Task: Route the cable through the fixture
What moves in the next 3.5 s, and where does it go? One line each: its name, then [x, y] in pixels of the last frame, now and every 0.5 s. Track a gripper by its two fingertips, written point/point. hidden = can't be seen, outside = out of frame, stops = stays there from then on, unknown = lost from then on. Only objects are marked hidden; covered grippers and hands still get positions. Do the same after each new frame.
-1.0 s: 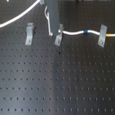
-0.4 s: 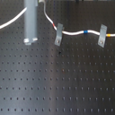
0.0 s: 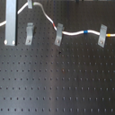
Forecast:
white cable with colored bands: [54, 25] [54, 27] [55, 29] [55, 30] [55, 32] [55, 32] [55, 32] [55, 31]
robot gripper: [30, 8]/[30, 6] [33, 24]/[32, 21] [27, 34]/[27, 31] [19, 33]/[17, 30] [15, 30]/[14, 27] [14, 26]/[13, 22] [15, 25]/[15, 22] [15, 25]/[15, 22]

